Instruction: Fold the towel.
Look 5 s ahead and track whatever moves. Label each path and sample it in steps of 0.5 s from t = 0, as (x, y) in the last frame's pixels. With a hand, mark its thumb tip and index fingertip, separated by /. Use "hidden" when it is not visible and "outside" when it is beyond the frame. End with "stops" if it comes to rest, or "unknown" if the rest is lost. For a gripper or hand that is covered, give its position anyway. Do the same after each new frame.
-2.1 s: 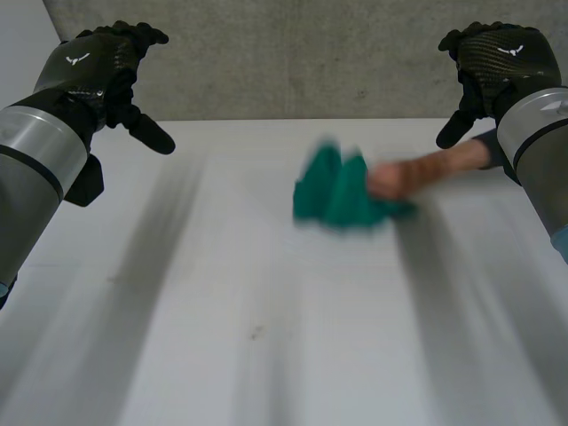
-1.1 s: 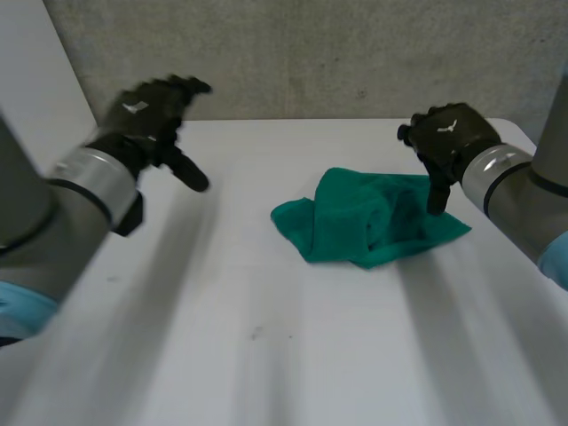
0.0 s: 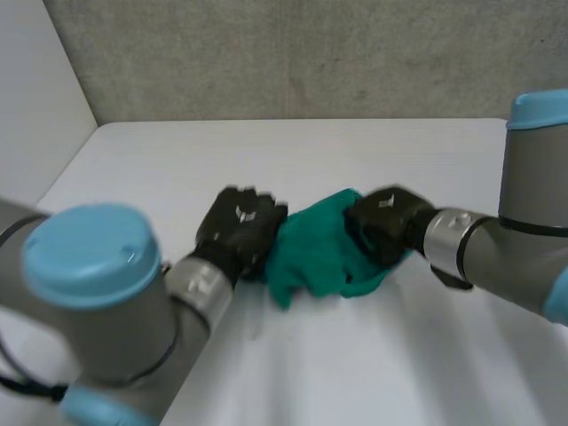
green towel: (321, 248) (300, 271) (307, 240) (318, 196) (320, 200) (317, 208) (310, 219) (307, 247) (306, 279) (305, 279) (294, 213)
left robot hand: (262, 271)/(282, 222) (237, 260)/(269, 176) (224, 178)/(242, 128) (209, 83)/(219, 70) (257, 225)/(268, 170) (254, 273)/(266, 211) (219, 258)/(231, 212) (200, 260)/(220, 201) (192, 269)/(219, 192) (193, 269)/(215, 224) outside
right robot hand: (377, 262)/(351, 233) (368, 236)/(340, 176) (370, 167)/(346, 122) (388, 64)/(374, 42) (382, 69)/(364, 41) (380, 114)/(358, 85) (381, 187)/(355, 159) (400, 234)/(370, 192) (424, 263)/(392, 204) (412, 289)/(386, 239) (425, 204)/(403, 170)

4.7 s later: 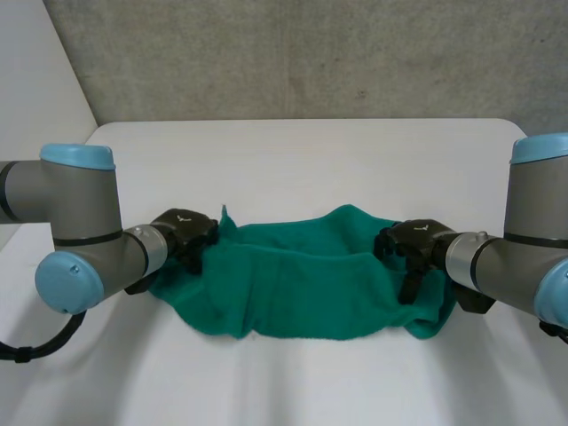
green towel: (304, 280) (288, 169) (278, 94) (292, 162) (304, 217) (303, 217) (303, 215) stops
left robot hand: (197, 271)/(216, 238) outside outside outside (161, 255)/(171, 221) (157, 250)/(165, 218) (154, 246)/(163, 216) (152, 245)/(160, 215) (149, 244)/(157, 215) (149, 246)/(157, 217) (152, 251)/(161, 217)
right robot hand: (405, 300)/(379, 254) (439, 139)/(419, 114) (462, 35)/(447, 24) (444, 159)/(427, 129) (432, 267)/(413, 221) (441, 298)/(421, 257) (438, 286)/(424, 264) (438, 288)/(423, 260) (443, 280)/(428, 256) (442, 290)/(425, 256) (441, 290)/(425, 257)

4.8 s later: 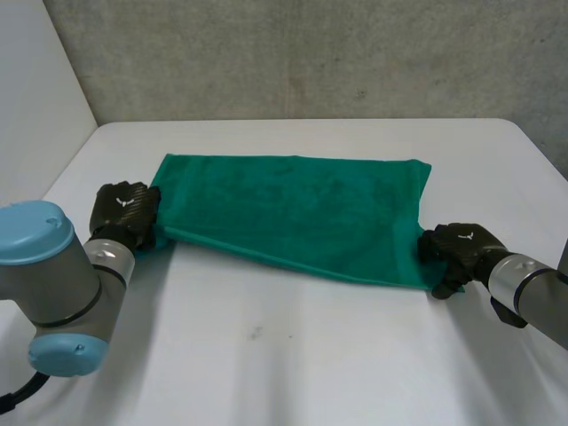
green towel: (300, 216) (296, 217) (293, 219) (288, 219) (290, 216) (292, 218) (291, 214) (290, 208) (304, 256) (305, 235) (305, 235)
left robot hand: (149, 246)/(157, 217) (157, 259)/(167, 217) (165, 272)/(177, 216) (138, 270)/(146, 228) (123, 249)/(131, 230) (125, 251)/(133, 232) (122, 249)/(130, 230) (111, 245)/(121, 227) (119, 265)/(134, 243) (164, 201)/(176, 154) (157, 227)/(171, 158)
right robot hand: (438, 295)/(422, 259) (445, 282)/(430, 255) (453, 270)/(437, 250) (461, 265)/(447, 248) (456, 280)/(440, 257) (445, 301)/(430, 269) (449, 274)/(436, 247) (478, 223)/(466, 205) (497, 263)/(474, 242) (459, 211)/(438, 161) (459, 280)/(436, 218)

